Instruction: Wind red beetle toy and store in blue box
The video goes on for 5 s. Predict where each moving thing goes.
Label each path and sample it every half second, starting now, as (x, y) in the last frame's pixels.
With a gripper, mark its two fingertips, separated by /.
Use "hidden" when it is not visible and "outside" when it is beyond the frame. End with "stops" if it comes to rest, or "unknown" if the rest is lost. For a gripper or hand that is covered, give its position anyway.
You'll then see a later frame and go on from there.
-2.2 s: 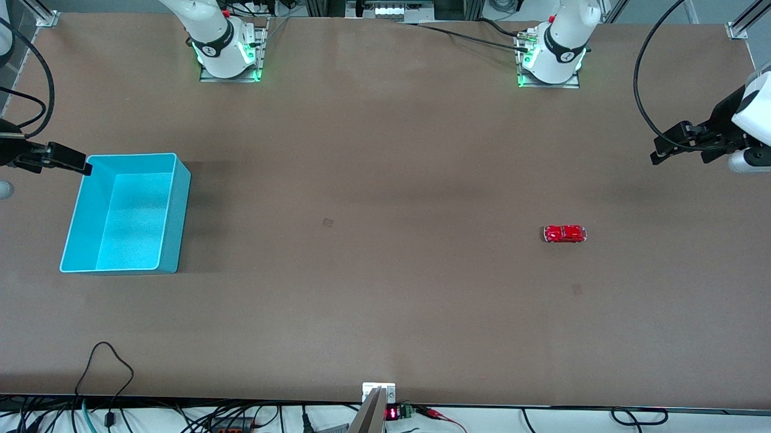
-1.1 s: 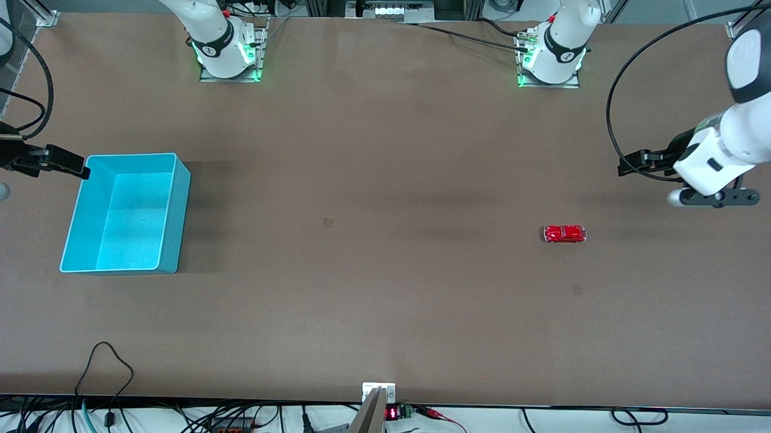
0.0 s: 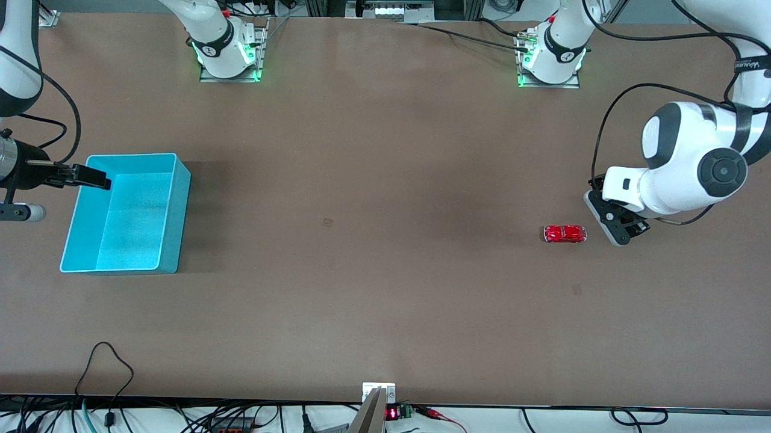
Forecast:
red beetle toy car: (564, 233) (564, 233) (564, 233) (564, 233) (564, 233) (564, 233) (564, 233) (564, 233) (564, 233) (579, 233) (597, 232)
robot's left gripper: (591, 195)/(611, 225) (585, 206)/(595, 238) (573, 210)/(578, 240) (569, 211)/(574, 241) (566, 216)/(571, 245) (567, 217)/(572, 244) (567, 222)/(570, 240) (567, 225)/(570, 239) (567, 225)/(569, 239) (571, 225)/(573, 239) (593, 225)/(596, 239)
robot's right gripper: (65, 183)/(107, 185) (68, 171)/(110, 173) (69, 169)/(110, 171) (70, 176)/(111, 178) (80, 169)/(120, 171) (82, 164)/(121, 167) stops

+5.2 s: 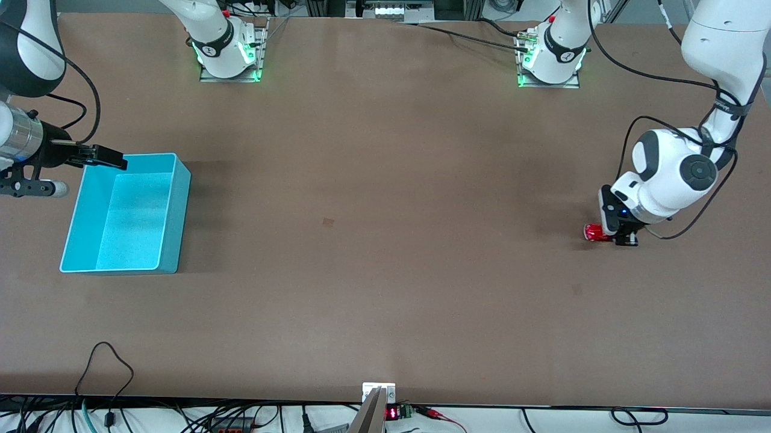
red beetle toy car: (605, 232) (599, 231) (593, 230) (441, 230) (245, 228) (214, 225) stops
robot's left gripper: (608, 225)/(611, 239) (638, 224)/(642, 238) (640, 206)/(639, 239) (636, 202)/(637, 238) (616, 216)/(638, 251) (618, 232)/(662, 249) (661, 208)/(707, 210) (658, 192)/(704, 190) (658, 187)/(703, 184) (656, 185)/(701, 183) (659, 178)/(704, 176)
robot's right gripper: (84, 164)/(124, 166) (85, 164)/(124, 166) (85, 163)/(124, 165) (85, 163)/(124, 165) (87, 161)/(126, 163) (95, 161)/(133, 158) (117, 177)/(151, 162) (168, 202)/(186, 173) (198, 219)/(200, 189) (205, 227)/(205, 198) (212, 235)/(212, 207)

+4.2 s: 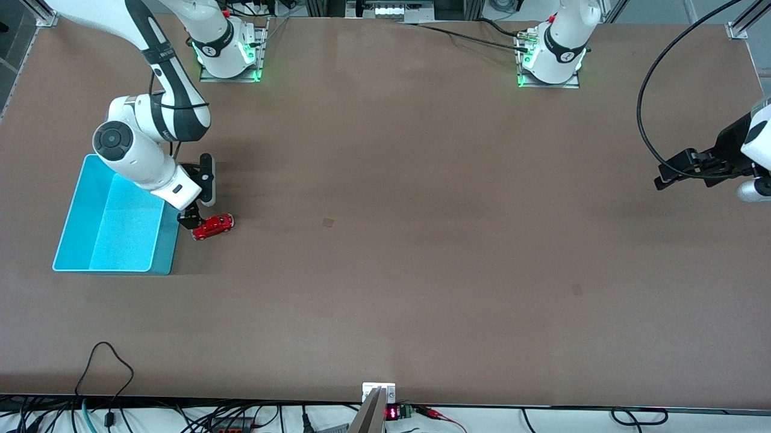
red beetle toy car: (213, 226) (213, 226) (213, 226) (212, 226) (208, 226) (185, 218) (151, 201) (127, 185) (129, 184) (138, 185) (141, 187)
robot's right gripper: (202, 222)/(202, 192) (208, 231)/(208, 203) (214, 236)/(214, 209) (216, 231)/(215, 218) (211, 234)/(214, 221) (182, 224)/(194, 211) (145, 203)/(161, 197) (110, 188)/(126, 187) (123, 190)/(138, 191) (128, 190)/(142, 190) (120, 189)/(147, 190)

